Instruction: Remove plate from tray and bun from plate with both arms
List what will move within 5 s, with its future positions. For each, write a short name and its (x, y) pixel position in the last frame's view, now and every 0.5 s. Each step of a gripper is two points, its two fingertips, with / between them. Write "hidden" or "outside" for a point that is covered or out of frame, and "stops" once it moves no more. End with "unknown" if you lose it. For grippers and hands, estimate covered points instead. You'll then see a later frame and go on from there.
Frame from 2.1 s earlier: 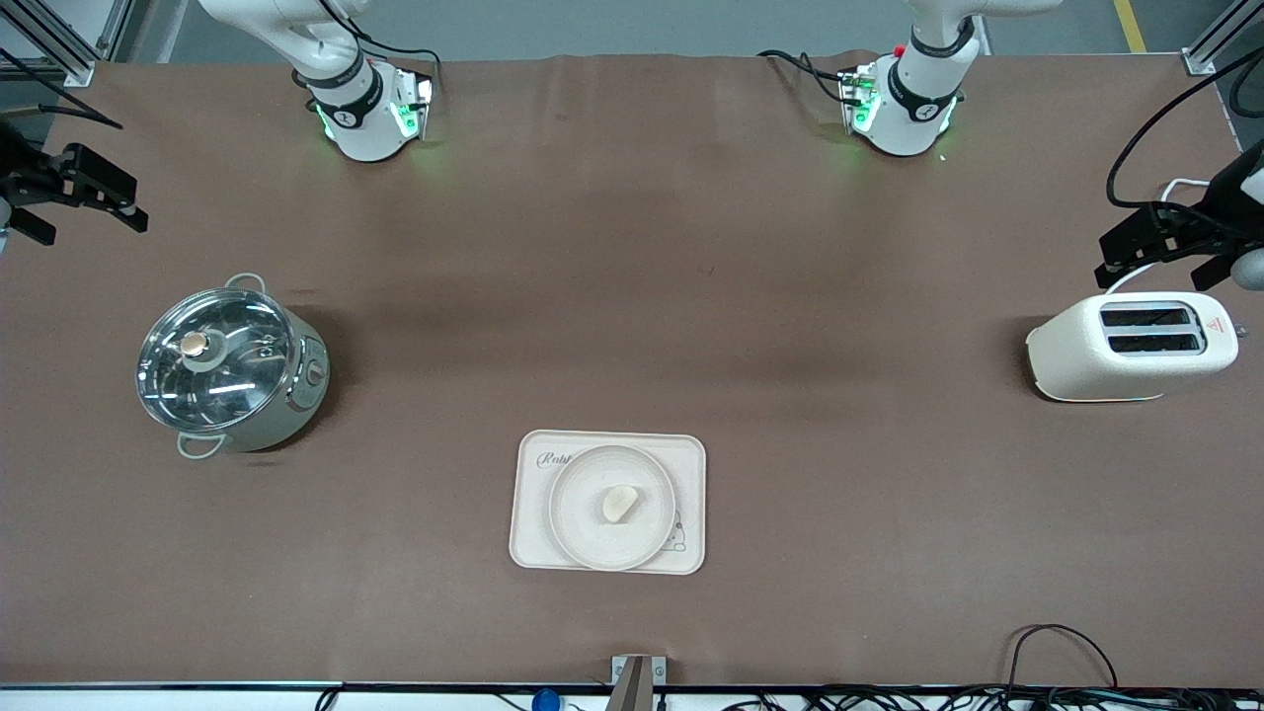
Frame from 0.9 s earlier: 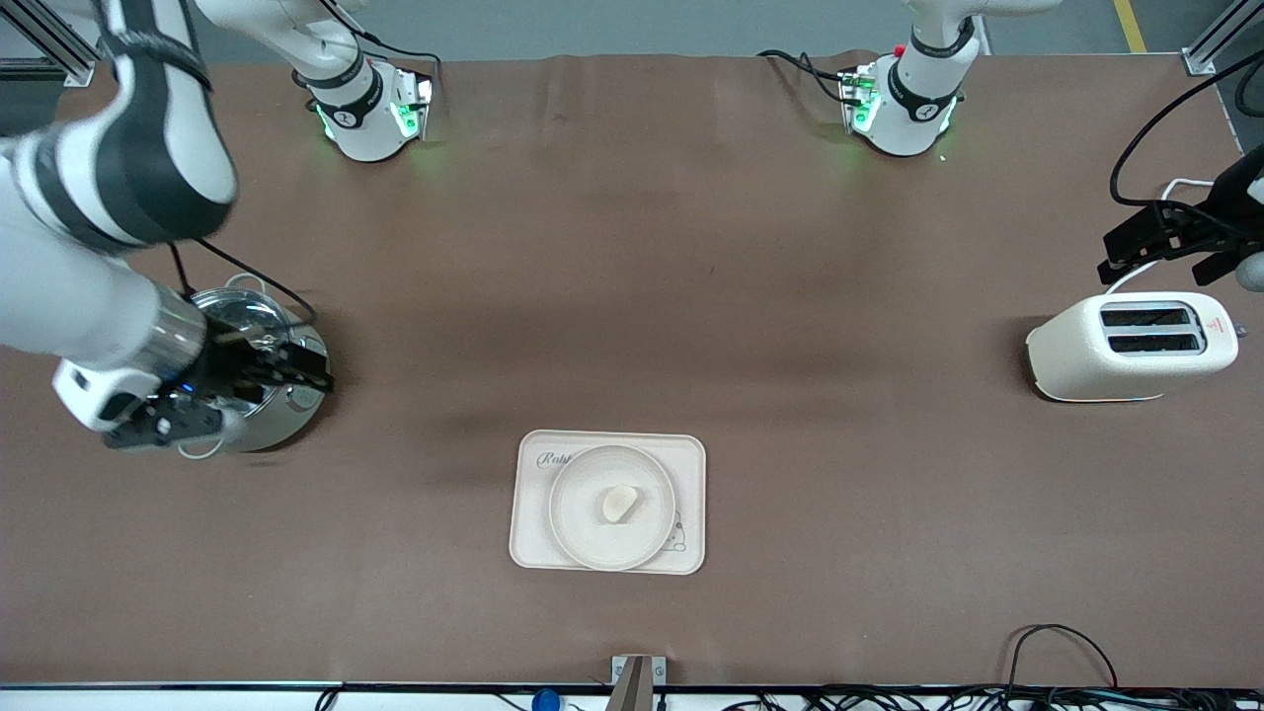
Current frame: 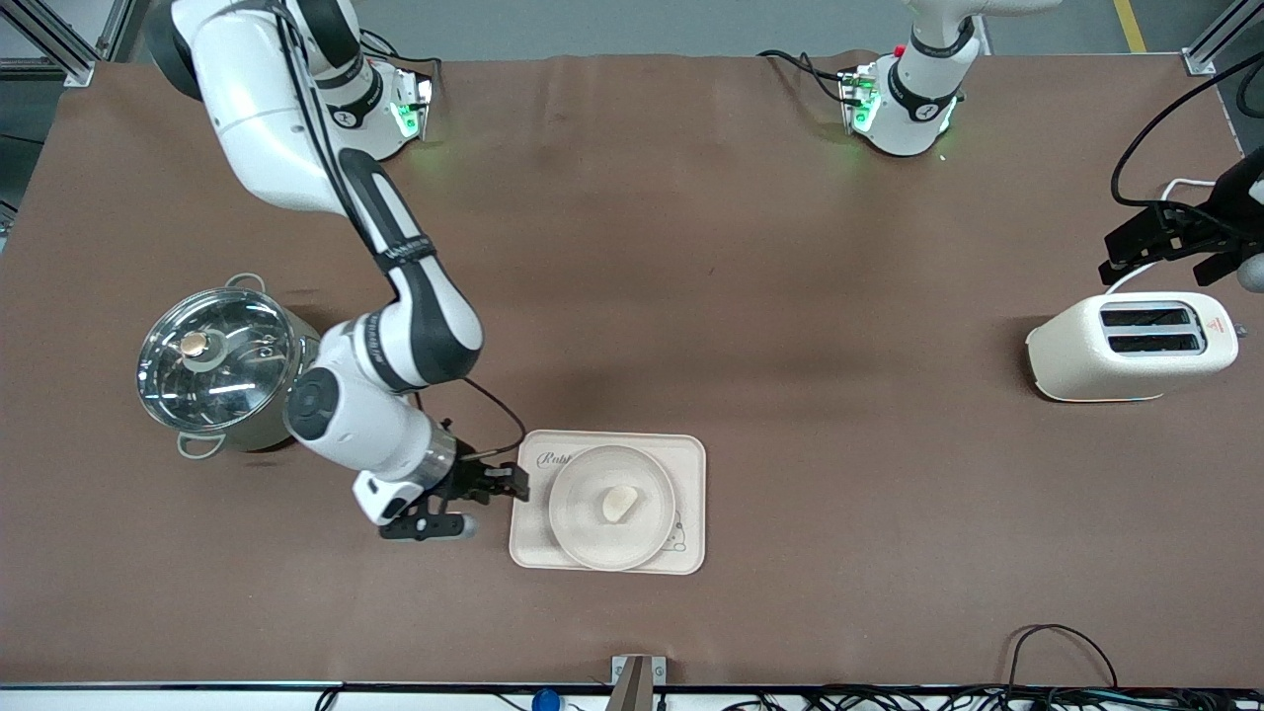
round white plate: (612, 508) (612, 508) (612, 508) (612, 508) (612, 508) (612, 506) (612, 499) (612, 488) (603, 422) (621, 367) (636, 356)
small pale bun: (620, 504) (620, 504) (620, 504) (620, 504) (620, 504) (620, 501) (621, 494) (621, 482) (609, 416) (628, 364) (642, 352)
robot's right gripper: (489, 499)/(527, 496) (531, 497)/(561, 494) (544, 495)/(569, 494) (545, 501)/(567, 501) (549, 500)/(565, 500) (550, 502)/(556, 502) (552, 502)/(554, 502) (550, 491)/(552, 490) (538, 430)/(541, 429) (563, 376)/(566, 375) (578, 365)/(580, 364)

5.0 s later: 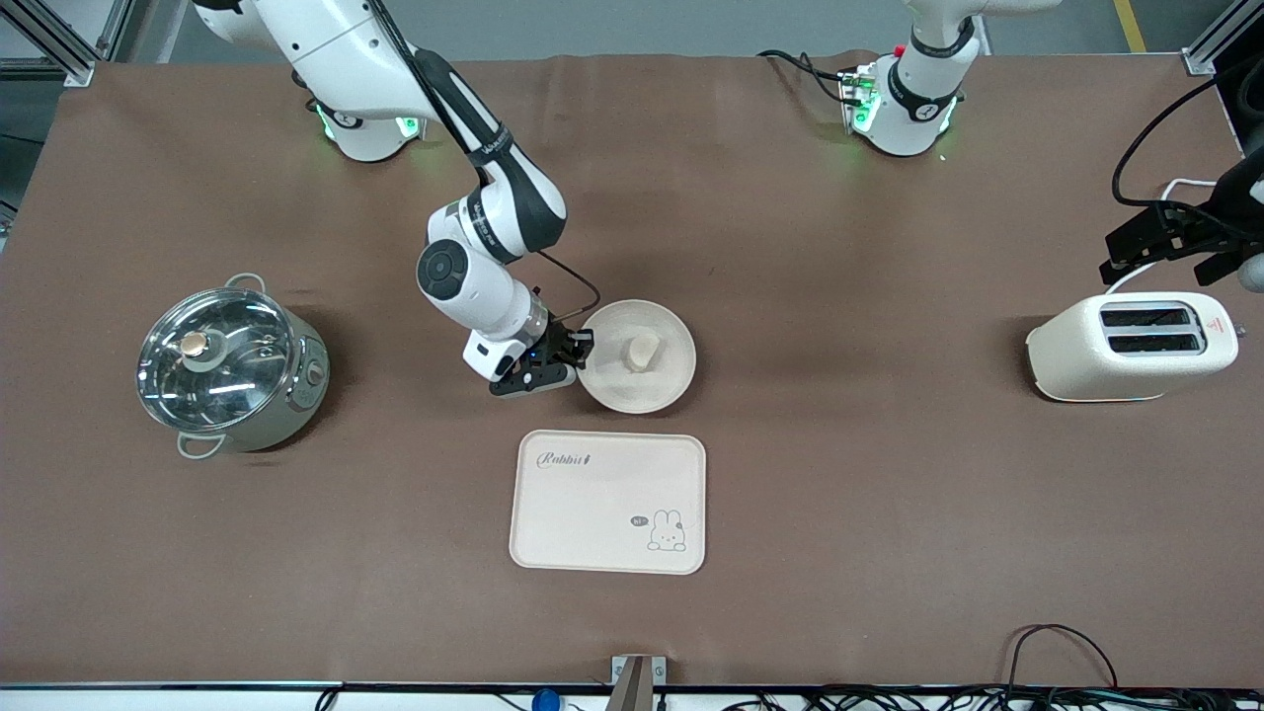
small pale bun: (642, 352) (636, 360) (634, 365) (634, 365) (634, 365) hidden hidden hidden hidden hidden (903, 446)
robot's left gripper: (1107, 277)/(1195, 278) (1107, 277)/(1195, 278) (1100, 272)/(1187, 274) (988, 265)/(1071, 280) (742, 363)/(808, 371) (625, 376)/(680, 371) (599, 370)/(649, 362) (614, 372)/(631, 369) (691, 388)/(698, 387) (881, 442)/(886, 442) (897, 449)/(915, 449)
robot's right gripper: (578, 365)/(580, 364) (573, 376)/(575, 375) (561, 375)/(585, 370) (480, 375)/(531, 366) (281, 362)/(346, 357) (134, 316)/(207, 314) (88, 275)/(164, 275) (58, 259)/(139, 258) stops

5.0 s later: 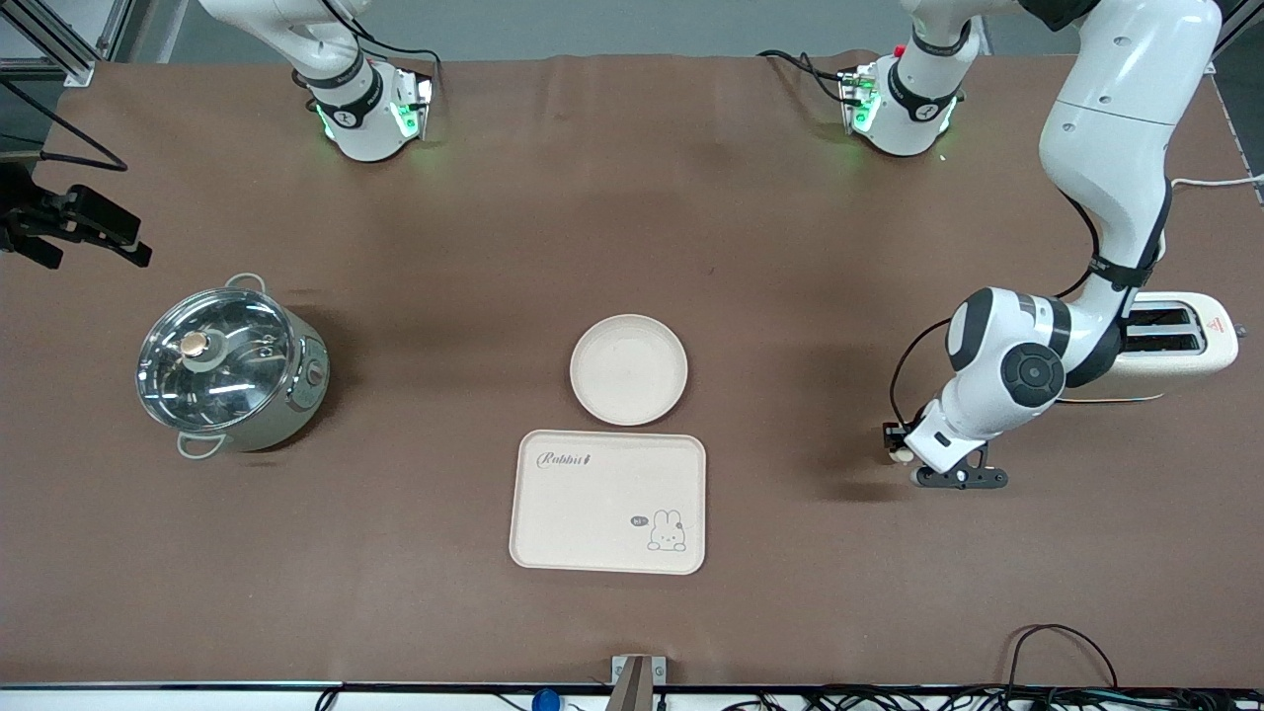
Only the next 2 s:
robot's left gripper: (894, 449)/(916, 449) (892, 465)/(947, 466) (946, 444)/(1014, 443) (1027, 317)/(1117, 320) (1094, 248)/(1183, 250)

